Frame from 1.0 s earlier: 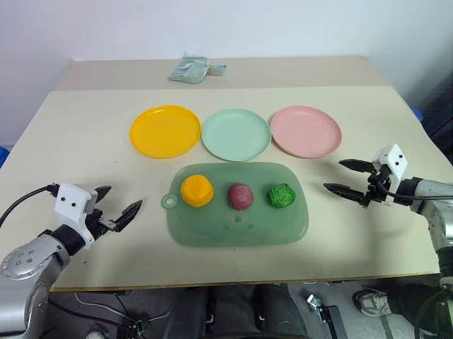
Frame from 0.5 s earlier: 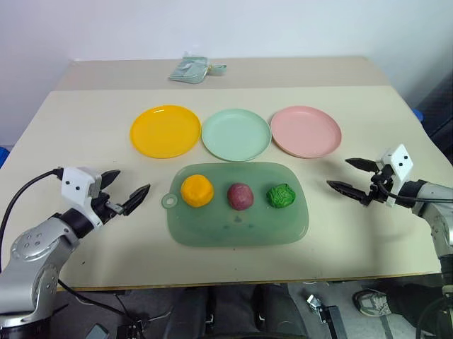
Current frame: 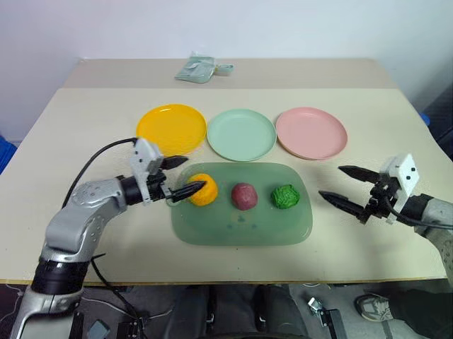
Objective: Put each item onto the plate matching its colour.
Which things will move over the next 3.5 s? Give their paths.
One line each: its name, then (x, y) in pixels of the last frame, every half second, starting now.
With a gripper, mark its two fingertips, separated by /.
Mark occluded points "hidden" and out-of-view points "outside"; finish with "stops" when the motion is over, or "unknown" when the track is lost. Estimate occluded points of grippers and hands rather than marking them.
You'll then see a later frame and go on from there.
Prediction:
orange-yellow fruit: (202, 190) (185, 164) (166, 132) (160, 126) (161, 129) stops
reddish-purple potato: (244, 196) (243, 196) (244, 196) (245, 189) (245, 176) (311, 138) (314, 142) (314, 145)
small green cabbage: (285, 196) (284, 196) (285, 196) (285, 196) (285, 196) (282, 196) (285, 196) (273, 184)
left gripper: (189, 158)/(207, 182) (180, 146)/(198, 166) (157, 124)/(179, 137) (165, 142)/(185, 158) (192, 181)/(205, 211) (208, 186)/(222, 219) (197, 177)/(215, 206) (191, 177)/(209, 204)
right gripper: (338, 167)/(318, 191) (323, 170)/(305, 197) (310, 170)/(292, 197) (282, 167)/(268, 193) (253, 163)/(244, 185) (318, 128)/(301, 138) (309, 155)/(290, 182) (279, 177)/(269, 196)

